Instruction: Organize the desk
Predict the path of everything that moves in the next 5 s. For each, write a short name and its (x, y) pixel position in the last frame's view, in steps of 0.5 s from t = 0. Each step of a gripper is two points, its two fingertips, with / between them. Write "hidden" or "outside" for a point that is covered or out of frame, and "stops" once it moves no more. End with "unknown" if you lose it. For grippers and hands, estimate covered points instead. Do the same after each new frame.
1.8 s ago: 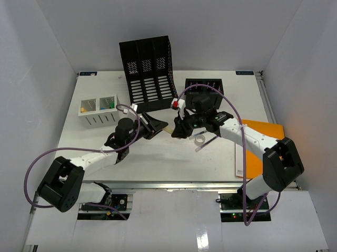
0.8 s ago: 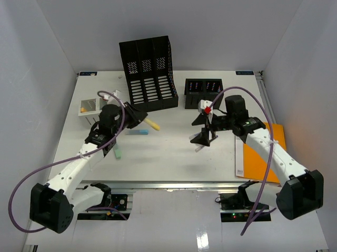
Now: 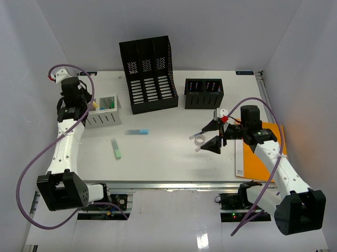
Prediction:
green highlighter: (116, 149) (116, 149) (116, 149) (116, 149) (116, 149) (116, 149) (117, 148) (132, 144) (160, 143) (177, 143) (179, 141)
robot's left gripper: (82, 94)/(85, 92) (82, 94)/(84, 93) (80, 102)/(94, 95) (98, 109)/(111, 101) (122, 147)/(133, 138) (110, 151)/(122, 142) (113, 153)/(120, 148) (121, 152)/(125, 149) (160, 144)/(163, 143) (177, 146)/(180, 146) (177, 144)/(180, 144)
robot's right gripper: (200, 147)/(201, 130) (201, 146)/(202, 130) (201, 147)/(202, 131) (201, 147)/(203, 131) (202, 147)/(203, 131) (202, 146)/(204, 131) (202, 146)/(204, 130) (202, 147)/(203, 131) (192, 152)/(192, 140) (178, 135)/(185, 132) (177, 133)/(180, 133)

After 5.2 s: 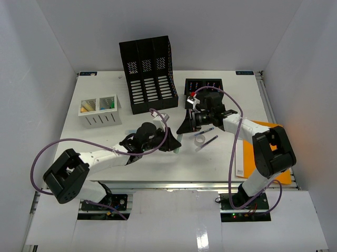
green highlighter: (179, 141) (180, 140) (181, 143) (179, 144) (155, 132) hidden hidden hidden hidden hidden hidden
robot's left gripper: (177, 143)/(181, 144) (179, 142)/(183, 143) (180, 140)/(184, 141) (181, 142)/(184, 143) (162, 143)/(166, 143) (97, 95)/(102, 94) (73, 96)/(77, 93) (82, 98)/(86, 95) (83, 105)/(95, 98) (100, 108)/(114, 104) (107, 126)/(122, 126)
robot's right gripper: (177, 132)/(178, 132) (177, 132)/(178, 132) (176, 136)/(177, 135) (176, 138)/(181, 130) (192, 133)/(193, 122) (196, 140)/(195, 128) (197, 140)/(196, 127) (197, 140)/(196, 127) (198, 142)/(197, 128) (178, 156)/(172, 140) (145, 145)/(144, 131)

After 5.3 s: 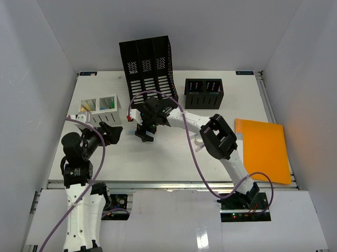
blue highlighter: (137, 132) (137, 133) (137, 134) (141, 143) (141, 140) (141, 137) (138, 136) (133, 138) (132, 137) (122, 127) (97, 105)
robot's left gripper: (106, 127)/(121, 126) (105, 127)/(120, 126) (106, 128)/(120, 126) (120, 145)/(128, 137) (122, 143)/(126, 133) (122, 140)/(126, 130) (123, 138)/(126, 129) (124, 135)/(126, 130) (125, 134)/(126, 133) (115, 123)/(116, 121) (85, 98)/(88, 96)
robot's right gripper: (143, 141)/(144, 127) (142, 141)/(144, 129) (143, 137)/(143, 133) (149, 146)/(150, 143) (155, 143)/(155, 140) (156, 142)/(157, 139) (146, 141)/(146, 138) (141, 140)/(141, 137) (140, 142)/(140, 139) (148, 149)/(148, 135) (179, 158)/(175, 142)

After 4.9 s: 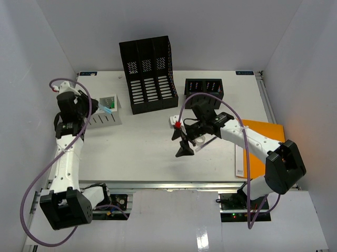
blue highlighter: (102, 108) (87, 104) (89, 105) stops
dark purple pen: (207, 143) (207, 143) (207, 143) (207, 143) (207, 143) (207, 143) (207, 144) (208, 145) (206, 150) (194, 144) hidden
robot's left gripper: (93, 103)/(96, 101) (75, 96)/(78, 94) (77, 101)/(84, 97) (88, 104)/(102, 96) (116, 124)/(125, 123) (117, 123)/(126, 123) (118, 123)/(126, 123) (125, 127)/(132, 125) (141, 136)/(147, 133) (158, 142)/(164, 138) (169, 146)/(175, 144)
robot's right gripper: (175, 155)/(172, 140) (182, 158)/(178, 142) (184, 154)/(181, 138) (194, 148)/(193, 133) (207, 146)/(201, 131) (209, 146)/(205, 138) (209, 146)/(207, 140) (209, 147)/(208, 144) (209, 150)/(209, 149) (195, 145)/(195, 144) (183, 150)/(183, 149)

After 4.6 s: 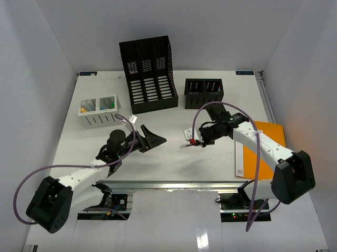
dark purple pen: (193, 144) hidden hidden hidden hidden (170, 137) (169, 124) (170, 119) (171, 119) (172, 119) (175, 118)
robot's left gripper: (159, 143)/(166, 139) (169, 146)/(175, 145) (172, 154)/(176, 153) (175, 155)/(176, 155) (175, 155)/(176, 155) (168, 150)/(169, 151) (165, 138)/(166, 139) (168, 132)/(169, 132) (169, 130)/(170, 131) (170, 129)/(171, 130) (174, 129)/(175, 130)
robot's right gripper: (194, 145)/(194, 144) (183, 150)/(183, 149) (181, 147)/(180, 146) (180, 148)/(179, 147) (181, 152)/(175, 141) (190, 129)/(191, 112) (183, 117)/(188, 112) (179, 108)/(180, 109) (177, 108)/(177, 109) (175, 110)/(175, 111) (174, 109)/(174, 110)

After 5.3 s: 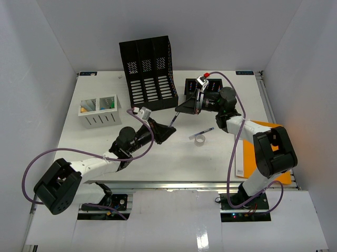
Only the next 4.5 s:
dark purple pen: (175, 118) (176, 117) (185, 100) (201, 78) (203, 82) (203, 89) hidden hidden hidden hidden
robot's left gripper: (174, 127)/(175, 128) (168, 126)/(178, 131) (157, 119)/(168, 127) (143, 135)/(156, 140) (142, 141)/(154, 145) (142, 142)/(153, 146) (143, 147)/(154, 149) (145, 150)/(154, 152) (146, 151)/(155, 153) (147, 152)/(156, 153)
robot's right gripper: (174, 109)/(175, 109) (175, 110)/(175, 110) (183, 94)/(183, 94) (203, 66)/(204, 66) (202, 75)/(203, 74) (196, 83)/(203, 78) (195, 111)/(196, 94) (212, 138)/(204, 124) (208, 134)/(203, 126) (207, 133)/(205, 130)

